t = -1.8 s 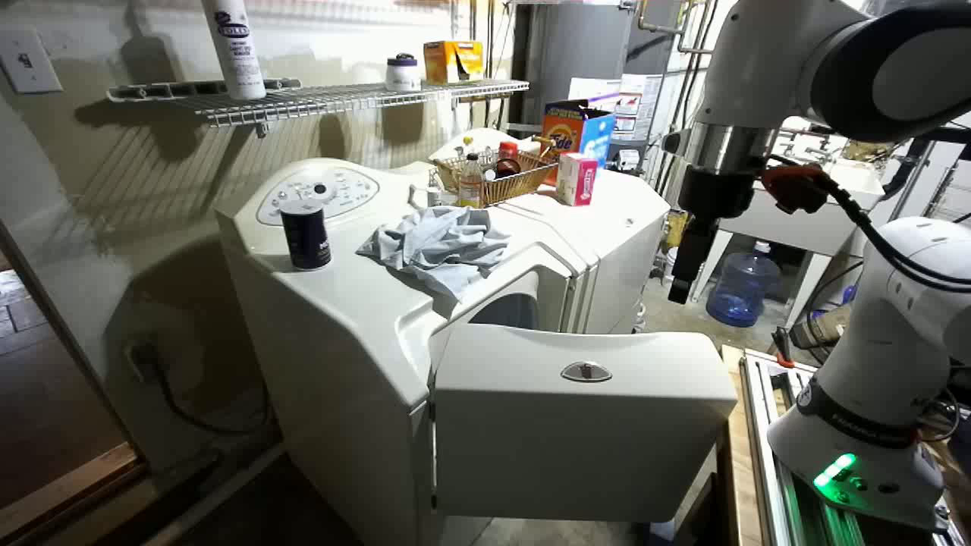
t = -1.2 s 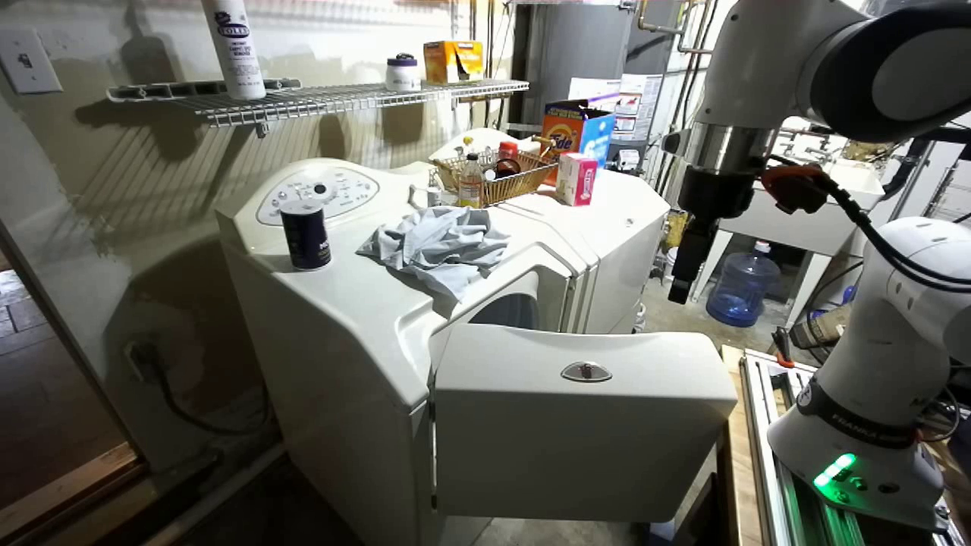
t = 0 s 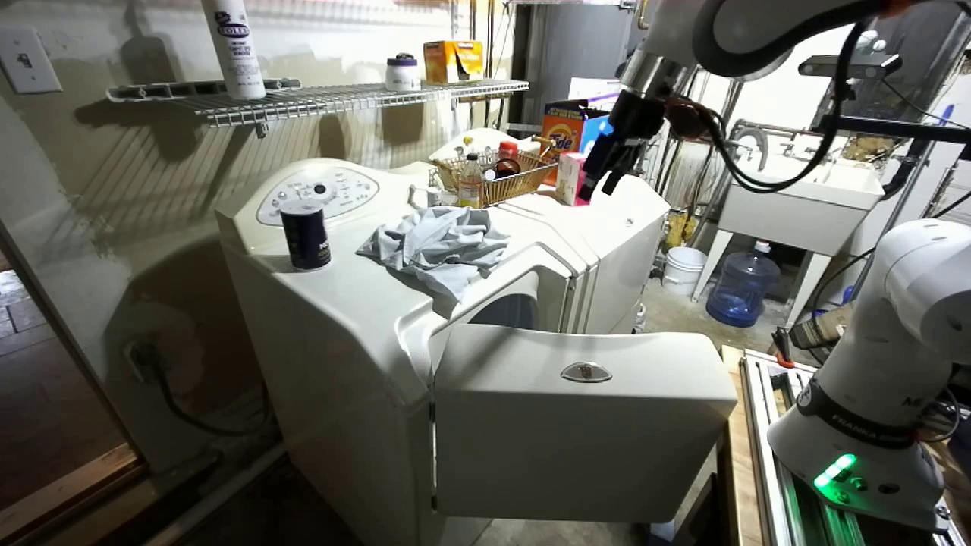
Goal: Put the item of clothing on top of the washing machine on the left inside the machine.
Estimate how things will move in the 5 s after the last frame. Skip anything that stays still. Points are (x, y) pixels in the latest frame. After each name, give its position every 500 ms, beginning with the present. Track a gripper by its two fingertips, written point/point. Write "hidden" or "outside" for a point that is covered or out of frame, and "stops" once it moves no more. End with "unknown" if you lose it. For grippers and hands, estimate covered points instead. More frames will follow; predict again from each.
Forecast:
gripper: (607, 195)/(586, 200) (540, 173)/(514, 178) (491, 180)/(464, 186) (475, 194)/(449, 201) (475, 191)/(448, 197) (474, 210)/(448, 220) (465, 225)/(441, 237) (455, 240)/(435, 251) (448, 245)/(441, 250) (445, 248)/(444, 248) (443, 228)/(442, 229)

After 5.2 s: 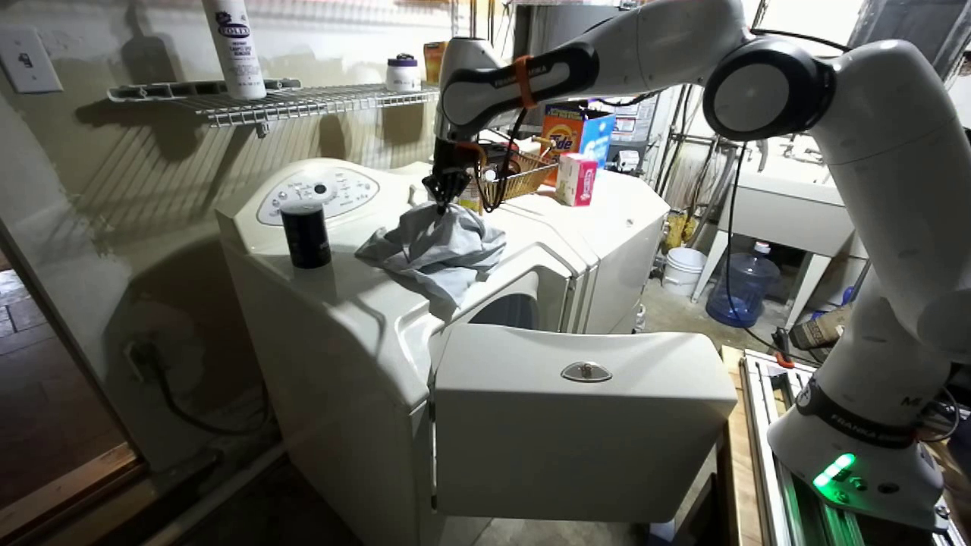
light grey garment: (435, 252) (440, 228) (432, 166) (453, 127) (438, 159) (429, 207) (439, 224) (450, 227) stops
gripper: (445, 213)/(443, 214) (456, 146)/(454, 146) (450, 29)/(448, 29) outside (419, 55)/(418, 55) (407, 159)/(406, 159) (443, 201)/(442, 202) (479, 225)/(478, 225) (492, 233)/(490, 234) (497, 225)/(483, 234) (500, 224)/(476, 239)

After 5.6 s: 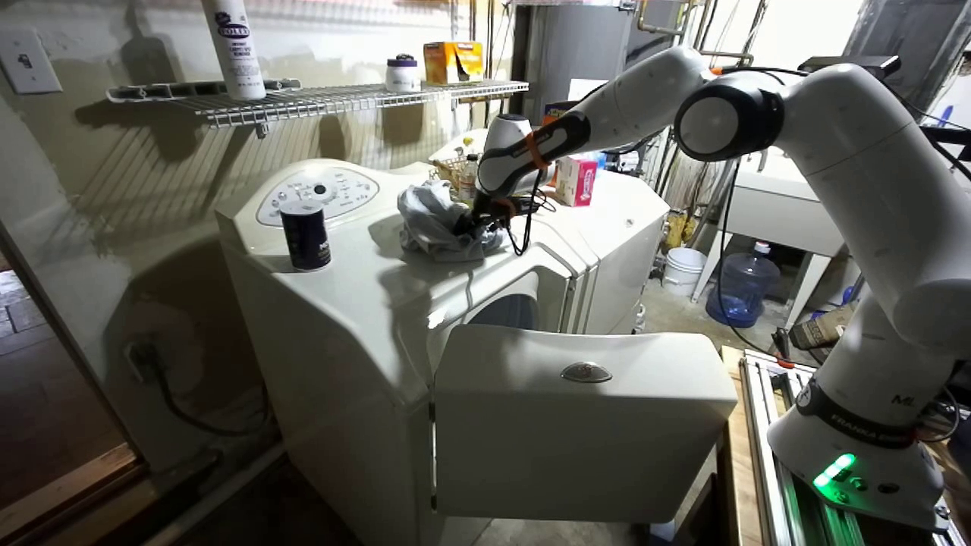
light grey garment: (445, 224) (430, 223) (419, 219) (429, 238) (461, 269) (524, 301) (572, 337) hidden hidden hidden hidden
small clear bottle: (434, 196) (433, 196) (432, 196) hidden hidden (423, 224) stops
gripper: (488, 242)/(468, 247) (464, 247)/(457, 249) (442, 209)/(442, 209) (437, 204)/(437, 204) (485, 247)/(485, 247) (560, 284)/(560, 284) (583, 309)/(583, 309) (561, 330)/(561, 330) (549, 342)/(549, 342) (557, 345)/(557, 345) (556, 359)/(556, 359)

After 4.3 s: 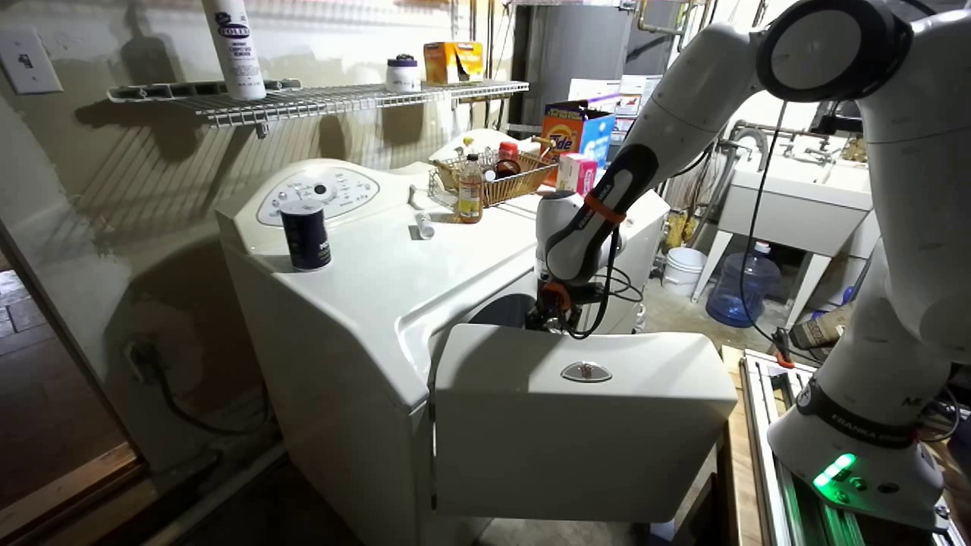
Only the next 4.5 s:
gripper: (552, 342)/(552, 342) (561, 351)/(561, 351) (543, 364)/(543, 364) (524, 379)/(524, 379) (518, 384)/(518, 384) (506, 380)/(506, 380) (487, 378)/(487, 378) (476, 368)/(476, 368) (477, 368)/(477, 368) (476, 359)/(476, 359)

